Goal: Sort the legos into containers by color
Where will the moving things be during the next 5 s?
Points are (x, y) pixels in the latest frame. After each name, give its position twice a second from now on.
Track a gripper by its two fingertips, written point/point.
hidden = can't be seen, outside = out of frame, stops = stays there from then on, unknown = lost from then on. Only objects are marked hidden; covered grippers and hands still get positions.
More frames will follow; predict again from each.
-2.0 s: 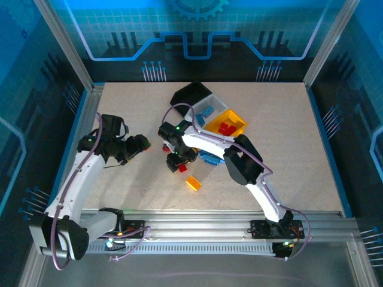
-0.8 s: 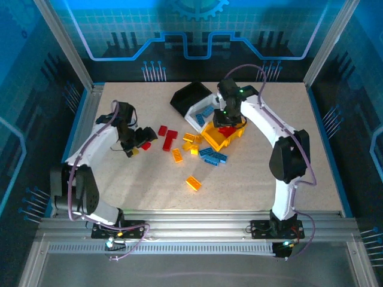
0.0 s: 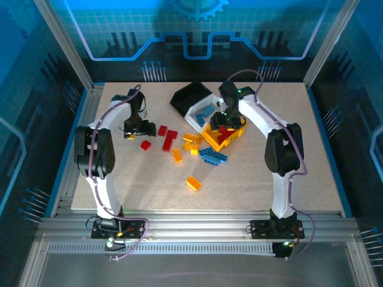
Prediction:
small red lego brick: (145, 145) (145, 145) (145, 146) (151, 144) (166, 138) (215, 127) (225, 127) (227, 132) stops
robot's left gripper: (135, 138)/(151, 137) (142, 142)/(156, 143) (143, 146)/(153, 147) (144, 148)/(150, 148) (165, 138)/(170, 135) (214, 126)/(219, 123) (221, 127)/(229, 123) (205, 131)/(215, 128) (164, 146)/(178, 147) (159, 144)/(172, 146) (160, 144)/(171, 145)
robot's right gripper: (214, 130)/(227, 130) (214, 129)/(227, 129) (214, 131)/(227, 131) (213, 131)/(227, 131) (223, 138)/(236, 140) (230, 145)/(243, 147) (231, 148)/(244, 150) (228, 148)/(241, 150) (213, 150)/(227, 151) stops

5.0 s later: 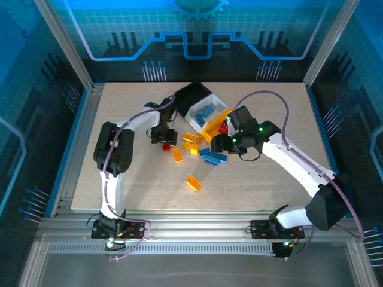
long red lego brick: (168, 143) (165, 144) (163, 146) (177, 138) (208, 125) (220, 128) (219, 133) (218, 134) hidden hidden hidden
robot's left gripper: (160, 144)/(171, 145) (159, 144)/(168, 145) (159, 146)/(165, 146) (168, 141)/(174, 138) (214, 122)/(218, 120) (218, 126)/(223, 122) (217, 128)/(224, 123) (210, 126)/(219, 122) (163, 136)/(177, 130) (157, 126)/(171, 123) (156, 128)/(170, 126)
robot's right gripper: (213, 148)/(227, 149) (213, 148)/(227, 149) (205, 143)/(220, 143) (220, 137)/(233, 140) (238, 149)/(249, 154) (242, 154)/(254, 160) (242, 155)/(254, 161) (239, 154)/(251, 160) (201, 138)/(214, 140) (196, 145)/(209, 146) (200, 147)/(213, 148)

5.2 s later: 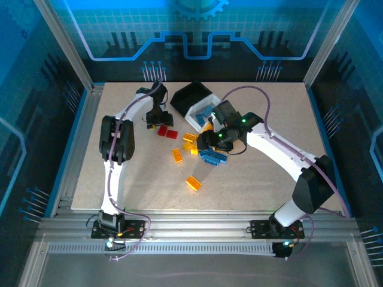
red lego brick: (162, 130) (159, 132) (160, 133) (182, 124) (216, 122) (221, 124) (222, 125) stops
robot's left gripper: (156, 129)/(168, 127) (155, 133)/(163, 132) (154, 137)/(160, 136) (183, 124)/(187, 121) (215, 122)/(220, 119) (218, 124)/(224, 121) (218, 124)/(225, 120) (215, 124)/(225, 119) (153, 129)/(163, 123) (144, 149)/(155, 141) (143, 148)/(155, 141)
robot's right gripper: (200, 147)/(214, 148) (199, 147)/(213, 149) (199, 147)/(213, 148) (231, 135)/(242, 142) (239, 142)/(249, 149) (239, 147)/(250, 154) (239, 147)/(250, 154) (227, 153)/(240, 156) (193, 179)/(206, 170) (190, 189)/(201, 177) (193, 185)/(198, 180)

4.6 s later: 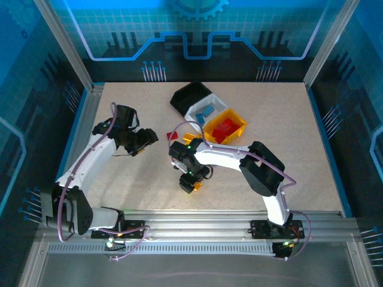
long yellow lego brick: (193, 183) (194, 182) (189, 129) (186, 98) (188, 101) stops
long yellow lego brick: hidden hidden hidden (177, 155) (177, 155) (177, 155) (177, 155) (177, 155) (177, 155) (178, 146) (180, 123)
robot's left gripper: (144, 149)/(155, 141) (143, 148)/(155, 141) (144, 151)/(155, 144) (145, 156)/(156, 148) (144, 159)/(156, 151) (142, 159)/(155, 151) (134, 158)/(148, 150) (133, 163)/(146, 155) (132, 166)/(147, 158) (135, 173)/(150, 164) (141, 177)/(155, 167)
robot's right gripper: (190, 190)/(200, 179) (193, 184)/(197, 179) (191, 106)/(196, 107) (184, 95)/(188, 98) (184, 89)/(192, 95) (175, 100)/(187, 104) (169, 152)/(183, 147) (174, 157)/(185, 152) (175, 159)/(182, 155) (169, 147)/(174, 146) (179, 88)/(183, 91)

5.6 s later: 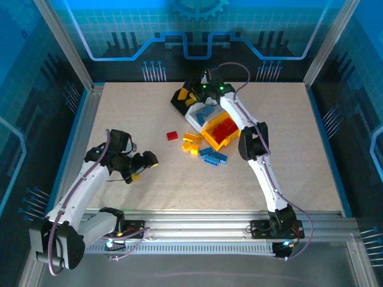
long yellow lego brick: (183, 94) (185, 101) stops
small yellow lego brick: (194, 150) (194, 150) (194, 150) (194, 150) (194, 150) (194, 150) (193, 150) (187, 121) (188, 100) hidden hidden
robot's left gripper: (141, 175)/(156, 164) (140, 172)/(157, 160) (139, 167)/(156, 155) (139, 167)/(156, 156) (138, 169)/(156, 157) (138, 170)/(155, 158) (138, 169)/(155, 158) (138, 170)/(155, 158) (139, 169)/(156, 157) (139, 169)/(156, 158) (140, 166)/(157, 154)
robot's right gripper: (183, 88)/(189, 95) (184, 90)/(193, 95) (180, 146)/(195, 144) (188, 144)/(201, 145) (189, 149)/(201, 150) (191, 147)/(202, 149) (193, 147)/(198, 148) (179, 122)/(185, 124) (188, 90)/(192, 93) (191, 91)/(198, 96) (190, 95)/(200, 100)

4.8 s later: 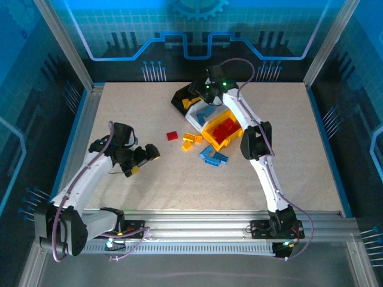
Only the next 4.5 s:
small yellow lego brick: (187, 146) (187, 146) (187, 146) (187, 146) (187, 146) (183, 134) (183, 108) (186, 95) (193, 93) (197, 93)
robot's right gripper: (191, 91)/(199, 97) (178, 123)/(191, 121) (181, 147)/(193, 141) (184, 151)/(194, 145) (184, 151)/(191, 146) (179, 147)/(185, 144) (178, 100)/(183, 102) (185, 91)/(190, 96) (186, 89)/(194, 96) (185, 119)/(198, 120)

